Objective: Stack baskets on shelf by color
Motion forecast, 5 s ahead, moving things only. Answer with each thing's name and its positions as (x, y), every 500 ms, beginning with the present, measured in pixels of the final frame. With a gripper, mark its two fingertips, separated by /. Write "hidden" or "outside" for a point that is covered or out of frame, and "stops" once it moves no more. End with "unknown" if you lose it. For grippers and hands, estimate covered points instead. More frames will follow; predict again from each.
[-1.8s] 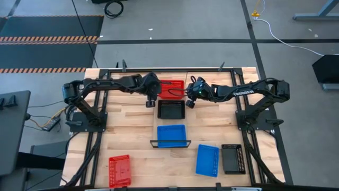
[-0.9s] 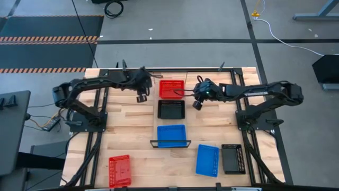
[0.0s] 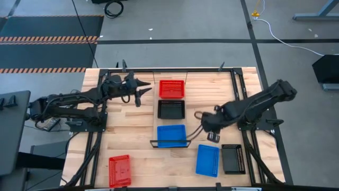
black plastic basket: (233, 159) (233, 159) (233, 159) (233, 159) (232, 159) (232, 159) (233, 156) (231, 143) (227, 129) (227, 127) (227, 126)
robot's left gripper: (151, 84)/(152, 88) (150, 76)/(151, 81) (150, 74)/(151, 78) (151, 77)/(152, 81) (154, 93)/(154, 98) (155, 102)/(155, 106) stops
robot's right gripper: (210, 129)/(211, 126) (225, 154)/(227, 151) (223, 153)/(227, 153) (224, 156)/(228, 155) (225, 157)/(229, 155) (231, 149)/(235, 147) (232, 148)/(236, 146) (227, 133)/(230, 130) (222, 116)/(225, 112) (217, 121)/(220, 117) (219, 132)/(222, 127)

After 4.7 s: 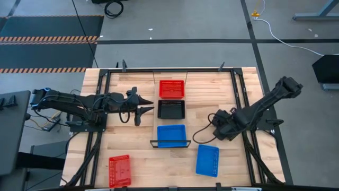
black plastic basket: (227, 126) (227, 126) (227, 125) (225, 124) (221, 114) (200, 103) (181, 102) (174, 101) (173, 102) (172, 106) (172, 108)
robot's right gripper: (219, 126)/(222, 122) (221, 135)/(226, 129) (221, 134)/(225, 129) (223, 132)/(223, 132) (221, 123)/(221, 123) (202, 114)/(202, 114) (184, 112)/(184, 111) (177, 113)/(177, 113) (176, 113)/(176, 113) (176, 116)/(176, 116) (176, 116)/(176, 113)

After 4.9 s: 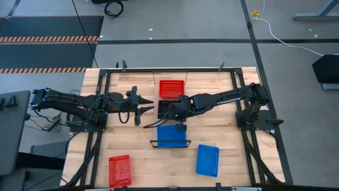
robot's right gripper: (176, 116)/(176, 114) (176, 117)/(176, 113) (176, 115)/(176, 114) (176, 115)/(176, 113) (176, 120)/(176, 119) (190, 118)/(190, 117) (209, 131)/(209, 130) (217, 154)/(219, 150) (221, 167)/(221, 162) (218, 165)/(216, 161) (220, 160)/(218, 156)

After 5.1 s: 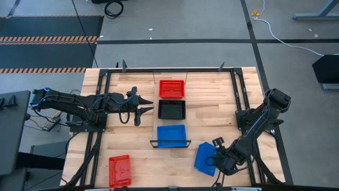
blue plastic basket: (207, 159) (205, 157) (201, 155) (201, 152) (201, 152) (200, 151) (200, 151) (202, 152) (209, 148) (215, 133) (201, 125)
robot's right gripper: (220, 160)/(218, 156) (216, 161)/(214, 157) (212, 159)/(211, 155) (209, 159)/(209, 159) (209, 159)/(209, 159) (206, 157)/(206, 156) (211, 163)/(209, 156) (213, 158)/(212, 154) (217, 158)/(217, 158) (222, 142)/(222, 142) (211, 133)/(211, 133)

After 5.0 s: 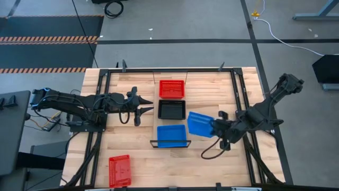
blue plastic basket: (201, 125) (185, 123) (182, 126) (178, 129) (174, 133) (173, 133) stops
robot's right gripper: (211, 133)/(211, 133) (196, 132)/(196, 131) (187, 138)/(187, 137) (187, 137)/(187, 136) (187, 138)/(186, 134) (193, 131)/(193, 127) (189, 131)/(189, 127) (186, 133)/(186, 130) (190, 131)/(190, 127) (185, 133)/(185, 129) (187, 133)/(186, 129)

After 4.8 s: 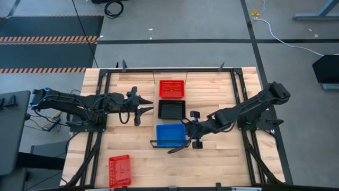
red plastic basket: (120, 171) (120, 171) (120, 171) (120, 171) (120, 171) (120, 171) (120, 171) (120, 171) (120, 171) (112, 170) (110, 148)
robot's left gripper: (153, 103)/(154, 107) (153, 107)/(153, 112) (150, 124)/(149, 129) (139, 150)/(138, 155) (133, 163)/(132, 168) (129, 165)/(128, 170) (130, 168)/(131, 171) (131, 164)/(135, 167) (126, 164)/(131, 167) (124, 166)/(127, 169) (120, 153)/(120, 153)
robot's right gripper: (185, 134)/(185, 130) (186, 121)/(187, 117) (199, 110)/(200, 107) (204, 114)/(205, 111) (206, 117)/(207, 114) (207, 120)/(207, 117) stops

